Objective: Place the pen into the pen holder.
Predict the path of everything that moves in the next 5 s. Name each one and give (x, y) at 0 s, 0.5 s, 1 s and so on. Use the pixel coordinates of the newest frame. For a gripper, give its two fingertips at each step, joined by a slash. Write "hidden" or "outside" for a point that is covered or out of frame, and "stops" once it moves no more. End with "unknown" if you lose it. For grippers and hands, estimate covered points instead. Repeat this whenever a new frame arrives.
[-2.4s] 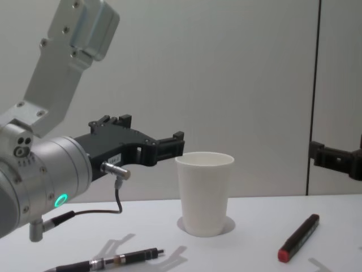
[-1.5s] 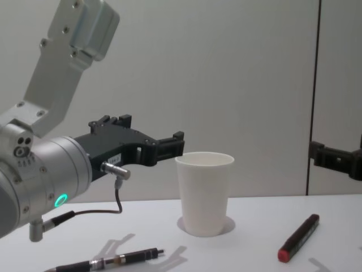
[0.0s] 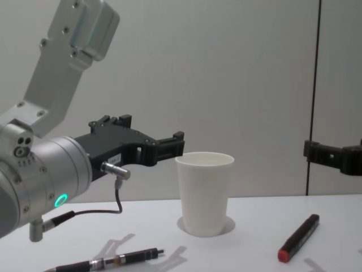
right gripper: (309, 148)/(361, 144) (304, 162)/(359, 157) (295, 178)/(350, 173) (292, 195)/(346, 193) (290, 210)/(344, 208) (286, 217)/(341, 215) (279, 221)/(335, 219) (277, 230)/(332, 228) (274, 233)/(329, 229) (270, 236)/(325, 230) (268, 236)/(321, 228)

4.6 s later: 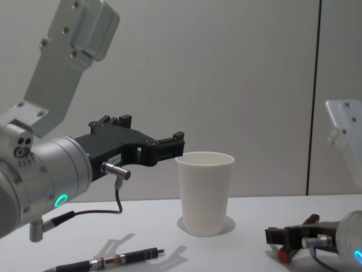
black marker with red ends: (299, 238) (299, 238) (299, 238) (299, 238) (299, 238) (299, 238) (298, 238) (297, 238) (297, 237) (298, 233) (300, 230)
right gripper: (270, 236)/(325, 230) (267, 236)/(320, 228) (266, 236)/(319, 227) (266, 235)/(320, 230) (266, 236)/(320, 232) (271, 236)/(317, 233) (279, 235)/(310, 233) (285, 235)/(304, 233) (288, 234)/(301, 232) (290, 232)/(302, 229) (291, 230)/(304, 227)

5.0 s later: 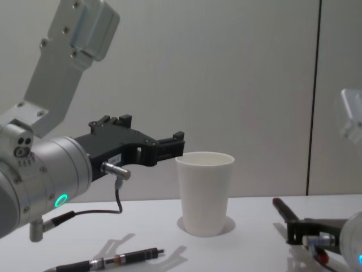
black marker with red ends: (300, 230) (316, 210) (324, 186) (315, 164) (301, 137) (291, 114) (278, 105) (260, 101) (244, 100) (231, 101) (218, 103)
right gripper: (291, 230)/(304, 227) (307, 212)/(322, 206) (315, 190)/(333, 182) (307, 168)/(325, 160) (293, 141)/(311, 133) (285, 118)/(301, 110) (274, 109)/(289, 101) (257, 104)/(271, 97) (241, 104)/(254, 97) (228, 106)/(241, 99) (215, 107)/(227, 101)

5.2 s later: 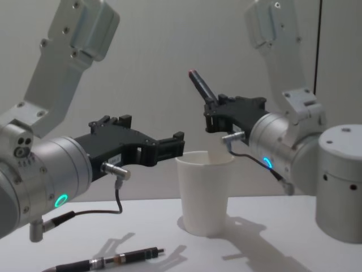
black marker with red ends: (212, 103) (202, 107) (196, 125) (193, 152) (192, 167) (194, 172) (195, 176) stops
right gripper: (209, 108)/(222, 101) (199, 112)/(212, 105) (191, 115)/(207, 108) (185, 117)/(207, 109) (184, 117)/(214, 108) (185, 116)/(226, 104) (197, 114)/(245, 101) (225, 117)/(277, 105) (257, 128)/(308, 118) (286, 139)/(335, 130) (315, 150)/(361, 141)

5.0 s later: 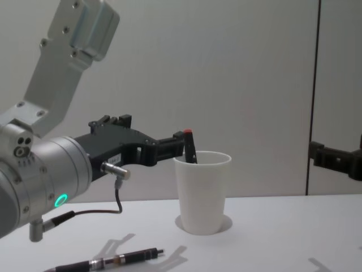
left gripper: (126, 121)/(179, 138) (126, 124)/(178, 141) (125, 126)/(177, 144) (120, 134)/(170, 153) (110, 150)/(158, 170) (102, 168)/(147, 188) (101, 182)/(142, 204) (101, 195)/(139, 219) (101, 208)/(135, 234) (94, 221)/(127, 248) (89, 230)/(120, 258)

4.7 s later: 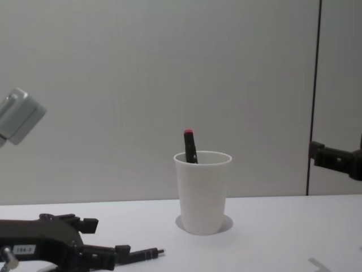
black and silver pen: (103, 262) (103, 262) (103, 262) (103, 262) (103, 262) (103, 262) (103, 263) (104, 263) (104, 247) (99, 215) (84, 178)
left gripper: (92, 226)/(124, 254) (87, 233)/(118, 261) (83, 239)/(113, 268) (84, 244)/(112, 271) (86, 248)/(110, 271) (88, 252)/(109, 271) (91, 255)/(106, 269) (92, 258)/(102, 267) (94, 243)/(101, 249) (89, 213)/(97, 218) (73, 177)/(83, 181)

